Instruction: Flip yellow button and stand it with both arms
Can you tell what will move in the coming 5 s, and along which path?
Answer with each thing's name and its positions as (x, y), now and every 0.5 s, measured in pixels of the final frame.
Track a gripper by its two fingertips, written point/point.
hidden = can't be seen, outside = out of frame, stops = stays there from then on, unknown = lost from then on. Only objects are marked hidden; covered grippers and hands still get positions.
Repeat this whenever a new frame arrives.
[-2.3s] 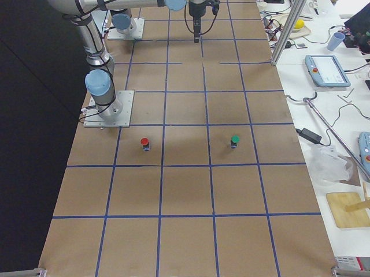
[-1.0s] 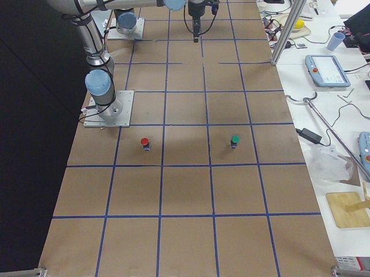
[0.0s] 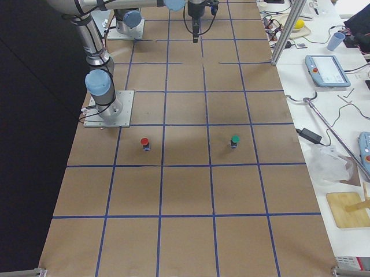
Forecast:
robot's left gripper: outside/(193, 3) (197, 1)/(192, 6) (196, 4)/(191, 9) (195, 5)/(192, 10) (195, 5)/(192, 10) (196, 6)/(193, 11) (196, 8)/(194, 11) (198, 6)/(196, 8) (202, 6)/(202, 7) (208, 9)/(208, 7) outside

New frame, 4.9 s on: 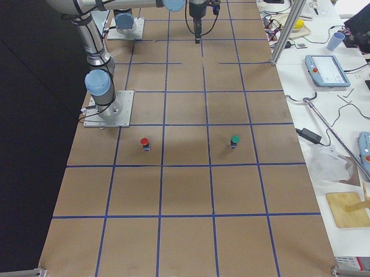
robot's left gripper: (213, 0)/outside outside outside stops
robot's right gripper: (197, 33)/(198, 44) (206, 34)/(201, 51) (212, 14)/(201, 32) outside/(202, 12) outside/(195, 2) outside outside outside outside outside outside

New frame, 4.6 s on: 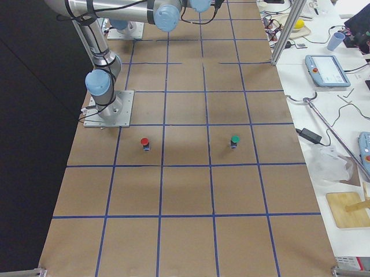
yellow push button: hidden hidden hidden hidden (197, 47) (194, 80) (192, 116) (191, 131) (191, 137) (191, 139) (190, 140)
robot's left gripper: outside outside outside outside (209, 5)/outside (208, 7)/(213, 7) outside outside outside stops
robot's right gripper: outside outside outside (197, 17)/(196, 24) (194, 52)/(192, 58) (192, 89)/(189, 93) (191, 116)/(187, 121) (190, 130)/(188, 135) (190, 134)/(188, 139) (190, 134)/(187, 143) (193, 131)/(189, 140)

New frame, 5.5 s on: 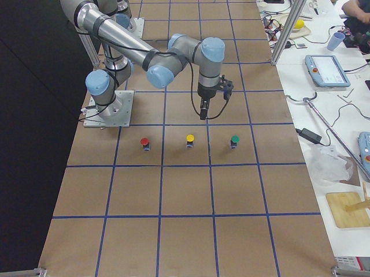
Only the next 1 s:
robot's right gripper: (204, 108)/(202, 119) (215, 66)/(217, 79) (213, 39)/(215, 50)

